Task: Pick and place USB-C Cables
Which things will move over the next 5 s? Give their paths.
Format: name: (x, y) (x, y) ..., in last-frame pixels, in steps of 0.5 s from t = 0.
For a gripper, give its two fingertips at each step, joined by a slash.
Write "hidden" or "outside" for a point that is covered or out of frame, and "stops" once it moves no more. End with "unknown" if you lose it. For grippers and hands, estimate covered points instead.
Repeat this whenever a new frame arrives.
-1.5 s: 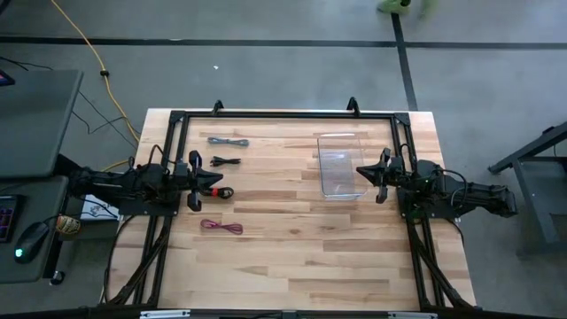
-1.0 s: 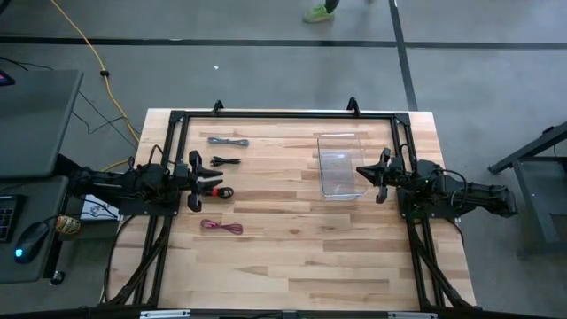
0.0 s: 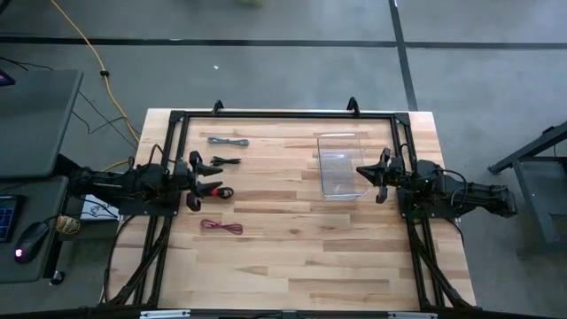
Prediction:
robot's left gripper: (223, 172)/(223, 183) (213, 150)/(215, 162) (211, 133)/(214, 146) (212, 136)/(216, 148) (216, 139)/(220, 151) (219, 151)/(225, 160) (225, 160)/(229, 169) stops

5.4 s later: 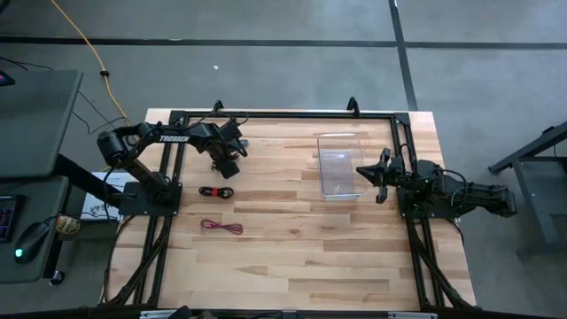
black coiled cable: (225, 162) (229, 160) (232, 158) (238, 159) (246, 161) (254, 164) stops
robot's left gripper: (227, 162)/(227, 162) (228, 161)/(228, 161) (230, 159)/(230, 160) (251, 140)/(251, 141) (258, 156)/(258, 157) (258, 162)/(258, 163) stops

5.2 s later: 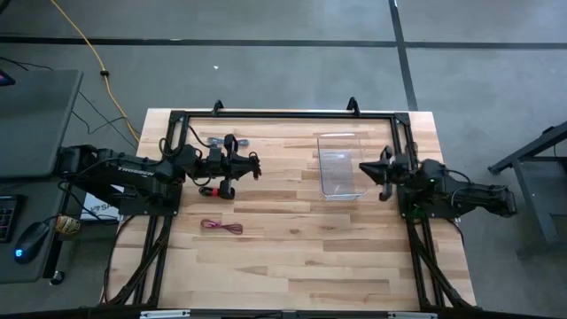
black coiled cable: (255, 166) (255, 166) (255, 166) (268, 166) (281, 166) (284, 169) (287, 172) (291, 175) stops
robot's left gripper: (259, 164)/(259, 164) (259, 163)/(259, 164) (259, 163)/(259, 164) (260, 159)/(260, 159) (286, 164)/(286, 165) (296, 170)/(296, 170) (295, 174)/(295, 174) (295, 176)/(295, 176) stops
robot's right gripper: (360, 166)/(360, 164) (383, 150)/(383, 148) (356, 157)/(357, 154) (330, 167)/(331, 155) (311, 176)/(311, 164) (290, 189)/(288, 176) (287, 186)/(287, 173) (284, 190)/(284, 176) (281, 189)/(282, 176) (285, 189)/(285, 175) (282, 191)/(281, 177)

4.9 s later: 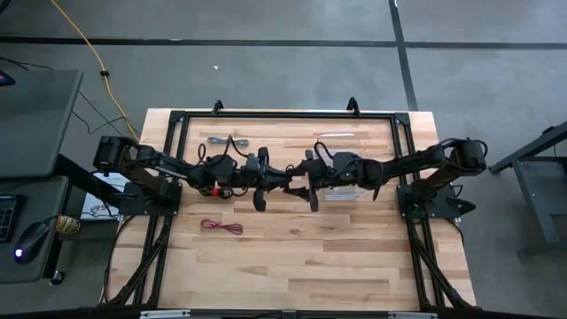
black coiled cable: (288, 177) (288, 177) (288, 178) (287, 178) (288, 178) (292, 178) (296, 178) (298, 178) (298, 178) (297, 178) (306, 173)
robot's right gripper: (283, 191)/(282, 177) (281, 190)/(281, 176) (288, 190)/(288, 176) (297, 184)/(298, 169) (292, 180)/(292, 165) (292, 179)/(292, 165) (292, 178)/(292, 164) (292, 179)/(292, 165) (292, 173)/(292, 172) stops

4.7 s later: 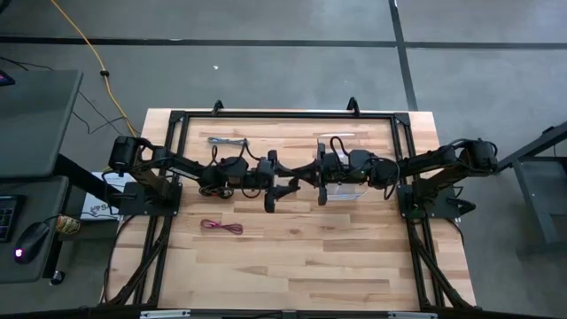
black coiled cable: (297, 177) (315, 169) (339, 165) (341, 160) (342, 155) (342, 156) (342, 158) (342, 160) (341, 160) (341, 160) hidden
robot's left gripper: (301, 176)/(301, 188) (280, 160)/(280, 178) (246, 148)/(248, 167) (242, 151)/(242, 171) stops
robot's right gripper: (292, 173)/(292, 172) (311, 164)/(311, 163) (339, 158)/(339, 157) (335, 161)/(335, 161) (334, 144)/(334, 143) (334, 157)/(335, 157) (335, 162)/(336, 162) (337, 166)/(337, 165) stops

